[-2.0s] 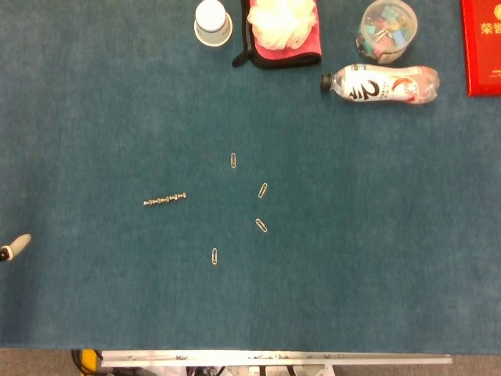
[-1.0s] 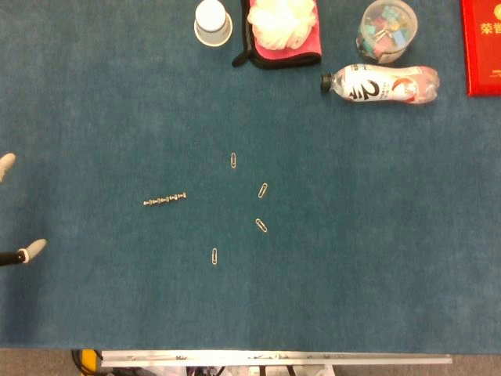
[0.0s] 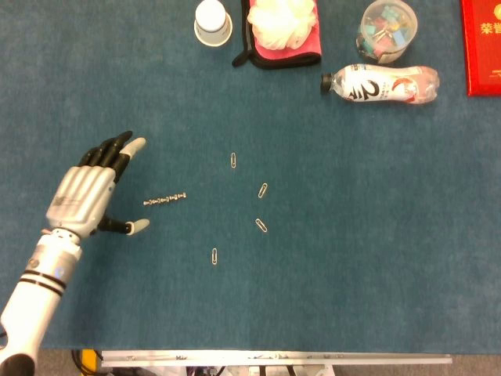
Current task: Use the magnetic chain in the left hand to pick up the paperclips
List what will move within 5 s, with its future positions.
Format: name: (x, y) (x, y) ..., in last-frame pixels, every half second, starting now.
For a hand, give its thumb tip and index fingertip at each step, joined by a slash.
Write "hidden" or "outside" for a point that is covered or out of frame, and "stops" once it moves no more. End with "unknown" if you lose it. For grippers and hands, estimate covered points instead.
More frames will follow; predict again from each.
silver magnetic chain: (165, 199) (165, 199) (165, 199) (165, 199) (165, 199) (164, 194) (163, 189) stops
left robot hand: (148, 222)/(144, 140) (159, 221)/(158, 146) (157, 210)/(153, 137) (157, 208)/(153, 135) (154, 208)/(151, 137) (149, 199)/(144, 127) (146, 193)/(142, 121) (158, 217)/(159, 168) (162, 201)/(161, 178) (149, 193)/(151, 175) (146, 190)/(149, 172)

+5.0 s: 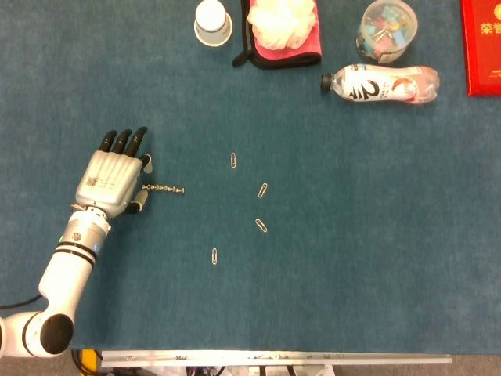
silver magnetic chain: (163, 189) (163, 189) (163, 189) (163, 189) (163, 190) (162, 189) (158, 185) (156, 184) (155, 184) (165, 199) (171, 226)
left robot hand: (146, 190)/(149, 172) (147, 194)/(152, 173) (156, 198)/(158, 183) (160, 197)/(161, 183) (158, 194)/(158, 186) (155, 193)/(153, 186) (153, 193)/(147, 186) (151, 191)/(145, 186) (149, 192)/(144, 186) (158, 208)/(154, 201) (163, 233)/(159, 226)

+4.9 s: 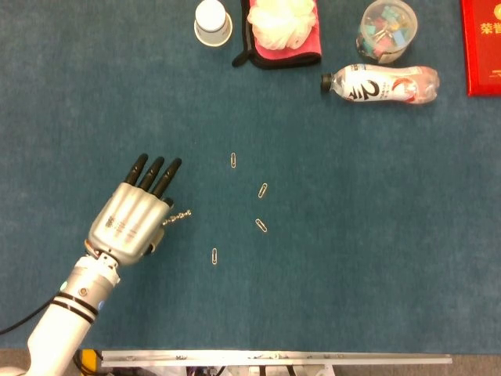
silver magnetic chain: (170, 220) (176, 248) (196, 265) (202, 266) (204, 263) (199, 260) (198, 259) (207, 249) (217, 241) (230, 236) (238, 235)
metal paperclip: (214, 256) (214, 256) (214, 256) (214, 256) (214, 256) (213, 255) (214, 250) (223, 240) (234, 232) (246, 228) (254, 227)
left robot hand: (162, 228)/(157, 221) (168, 255)/(164, 247) (186, 273)/(183, 264) (194, 274)/(191, 265) (196, 270)/(192, 262) (191, 267)/(187, 259) (190, 267)/(186, 258) (199, 257)/(195, 248) (210, 248)/(206, 240) (222, 243)/(218, 235) (231, 242)/(228, 233)

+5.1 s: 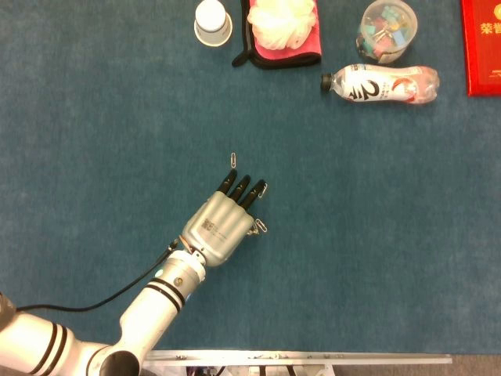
silver magnetic chain: (240, 234) (247, 232) (244, 218) (240, 206) (244, 204) (243, 199) (243, 199) (241, 193) (227, 175) (222, 172) (220, 172)
metal paperclip: (255, 227) (262, 226) (260, 210) (255, 197) (259, 194) (258, 190) (259, 190) (256, 183) (241, 163) (236, 160) (234, 161)
metal paperclip: (261, 226) (261, 226) (258, 210) (254, 197) (258, 194) (257, 190) (258, 190) (255, 183) (240, 163) (236, 160) (234, 161)
metal paperclip: (263, 190) hidden (263, 190) (263, 190) (263, 190) (262, 190) (263, 190) (261, 183) (247, 164) (242, 162) (240, 162)
left robot hand: (233, 241)/(229, 233) (240, 239)/(237, 230) (237, 226)/(233, 217) (233, 214)/(229, 206) (237, 211)/(233, 204) (236, 207)/(232, 199) (236, 207)/(233, 199) (235, 201)/(230, 193) (223, 183)/(217, 176) (219, 180)/(212, 173) (217, 180)/(210, 173)

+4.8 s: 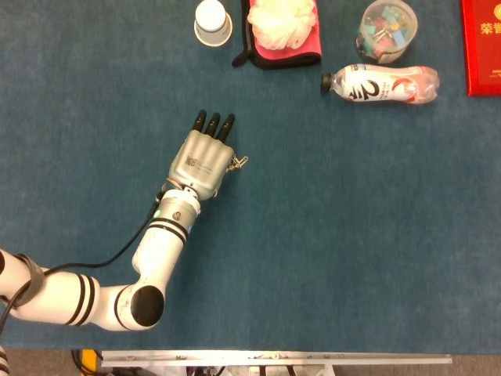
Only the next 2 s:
silver magnetic chain: (222, 172) (216, 171) (179, 181) (158, 208) (151, 233)
metal paperclip: (236, 161) (231, 160) (193, 169) (174, 193) (172, 241)
metal paperclip: (236, 161) (231, 160) (192, 169) (174, 194) (173, 241)
metal paperclip: (242, 162) (237, 161) (200, 169) (181, 194) (174, 218)
metal paperclip: (233, 161) (227, 160) (189, 168) (170, 194) (168, 243)
left robot hand: (219, 180)/(212, 174) (213, 180)/(206, 173) (175, 190)/(168, 183) (157, 214)/(149, 209) (149, 222)/(155, 185)

